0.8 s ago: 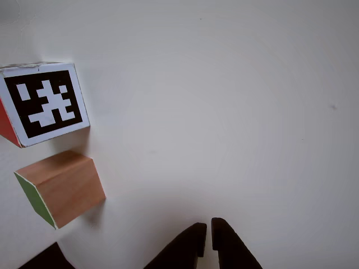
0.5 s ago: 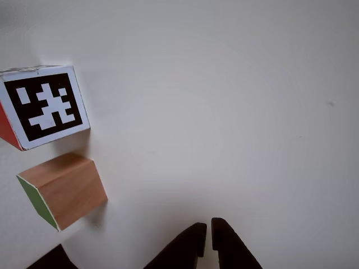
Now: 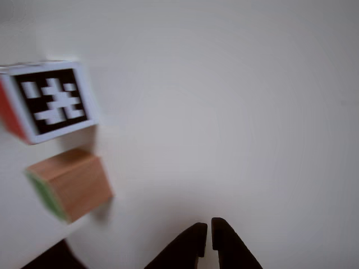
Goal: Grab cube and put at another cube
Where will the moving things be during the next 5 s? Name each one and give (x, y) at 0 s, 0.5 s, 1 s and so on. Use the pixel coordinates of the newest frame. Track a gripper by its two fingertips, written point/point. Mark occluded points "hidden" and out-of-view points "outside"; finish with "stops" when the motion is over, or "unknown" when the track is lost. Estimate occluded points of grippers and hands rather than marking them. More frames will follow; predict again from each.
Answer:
wooden cube with green face: (71, 186) (155, 134) (153, 138) (144, 170) (132, 214) (146, 219) (154, 221) stops
black robot gripper: (204, 224)/(215, 218) (149, 213)/(216, 215) (56, 224)/(216, 215) (51, 225)/(216, 215) (48, 226)/(216, 215) (73, 224)/(216, 215) (88, 223)/(216, 215) stops

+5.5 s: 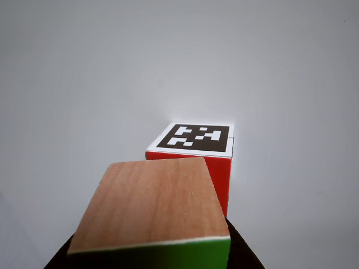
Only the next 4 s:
wooden cube with green face: (153, 220) (152, 222) (143, 224) (166, 161) (209, 114) (85, 74) (13, 102) (5, 124) (6, 128)
black robot gripper: (87, 223)/(216, 215) (86, 223)/(216, 215) (73, 220)/(217, 214) (32, 231)/(217, 215) (41, 230)/(216, 216) (173, 226)/(216, 219) (205, 224)/(215, 218) stops

